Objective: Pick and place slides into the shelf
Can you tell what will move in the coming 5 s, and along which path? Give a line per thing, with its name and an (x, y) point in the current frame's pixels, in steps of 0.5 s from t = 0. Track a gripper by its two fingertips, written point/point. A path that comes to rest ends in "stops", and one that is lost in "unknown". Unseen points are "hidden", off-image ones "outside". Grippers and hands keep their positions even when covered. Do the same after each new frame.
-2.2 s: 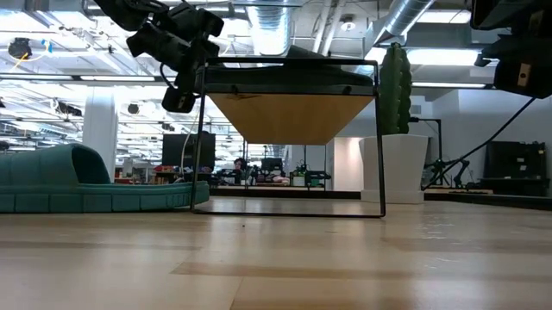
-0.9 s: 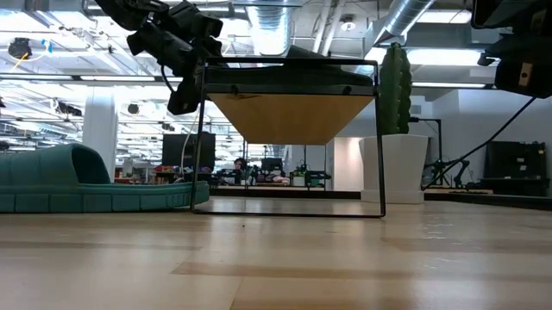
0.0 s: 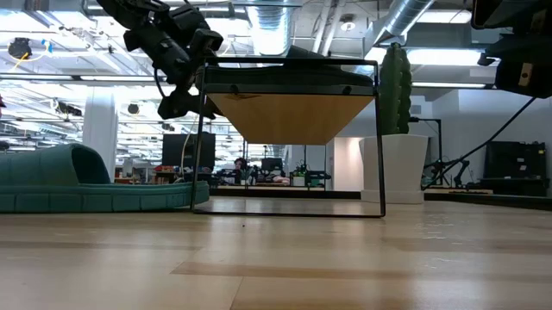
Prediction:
robot's left gripper: (214, 117)/(226, 98) (214, 119)/(225, 101) (212, 112)/(222, 91) (177, 122)/(190, 102) (139, 117)/(155, 96) (108, 86)/(118, 57) (54, 83)/(51, 54) (62, 93)/(85, 80) (15, 121)/(43, 107) outside/(27, 129) outside/(28, 159)
robot's right gripper: (492, 33)/(488, 57) (492, 34)/(488, 58) (492, 34)/(488, 58) (492, 33)/(488, 57) outside outside outside outside outside outside outside

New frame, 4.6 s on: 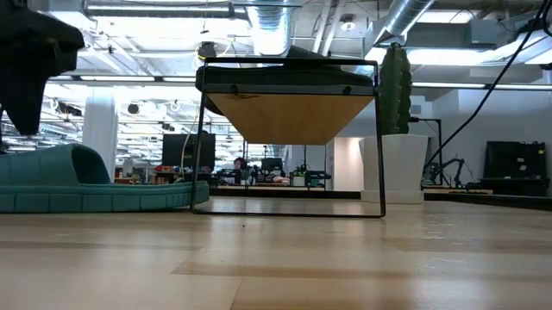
teal slide sandal: (76, 185) (76, 186) (90, 186) (99, 186) (98, 186) (98, 185) (98, 185) (99, 185) (100, 184) (99, 184) (99, 180)
robot's left gripper: outside/(28, 138) outside/(29, 159) (24, 164)/(60, 159) (39, 165)/(73, 162) (42, 160)/(75, 154) outside/(30, 148) outside/(13, 157) outside/(26, 187) outside/(31, 206) (3, 209)/(8, 208) outside

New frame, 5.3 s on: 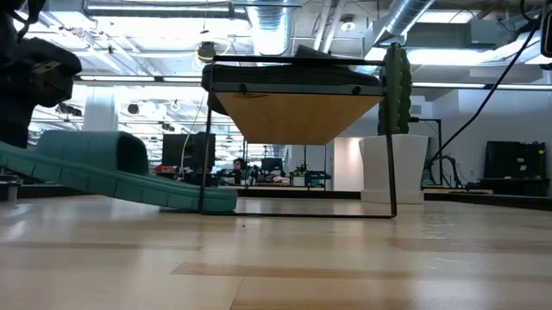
teal slide sandal: (106, 171) (127, 174) (143, 176) (154, 174) (159, 158) (158, 105) (165, 54) (200, 50) (231, 58) hidden hidden
robot's left gripper: (11, 155)/(13, 154) (38, 157)/(40, 157) (71, 156)/(72, 156) (88, 160)/(89, 160) (103, 147)/(104, 146) (105, 98)/(106, 97) (119, 43)/(120, 43) (159, 40)/(159, 40) (210, 67)/(211, 67) (236, 92)/(237, 92) (233, 101)/(233, 100)

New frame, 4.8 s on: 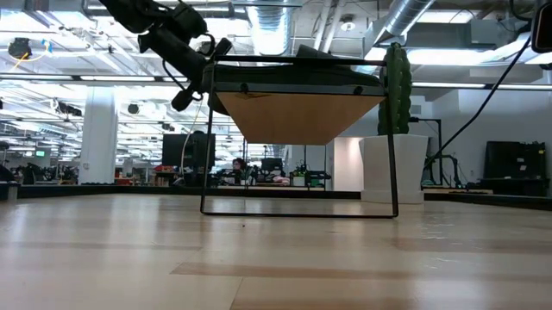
robot's left gripper: (234, 99)/(235, 98) (229, 104)/(230, 103) (228, 106)/(228, 105) (226, 107)/(228, 105) (229, 104)/(233, 100) (228, 106)/(234, 99) (226, 108)/(236, 98) (222, 111)/(234, 100) (231, 102)/(240, 88) (222, 63)/(225, 45) (202, 92)/(202, 92)

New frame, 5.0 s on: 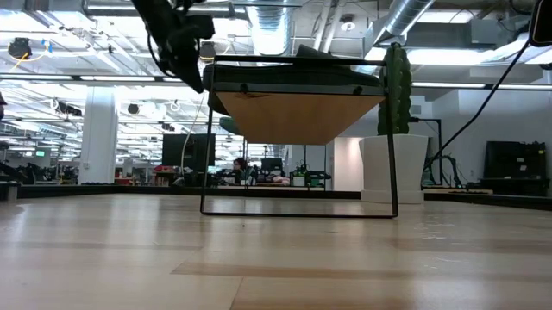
robot's left gripper: (202, 92)/(202, 92) (220, 98)/(220, 98) (219, 97)/(219, 97) (218, 94)/(218, 94) (228, 39)/(228, 39) outside outside outside stops
robot's right gripper: outside outside outside outside outside/(544, 40) (437, 56)/(437, 56) (392, 81)/(392, 81) (358, 109)/(358, 109) (347, 107)/(347, 107) (351, 104)/(351, 104) (349, 103)/(349, 103)

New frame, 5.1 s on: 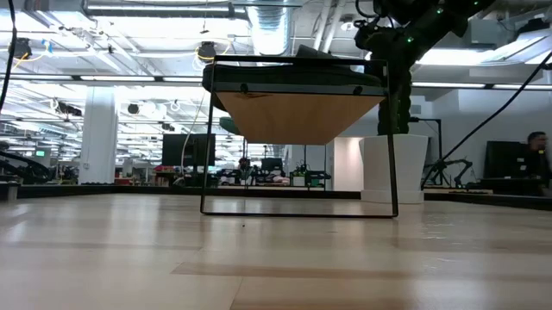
robot's left gripper: outside outside outside outside outside outside outside outside outside outside (223, 45)/(223, 45)
robot's right gripper: (349, 103)/(349, 103) (354, 104)/(354, 104) (346, 80)/(346, 80) (322, 67)/(322, 67) (307, 86)/(307, 86) (301, 92)/(301, 92) (302, 93)/(302, 93) (306, 88)/(306, 88) (311, 78)/(311, 78) (290, 26)/(290, 26) outside

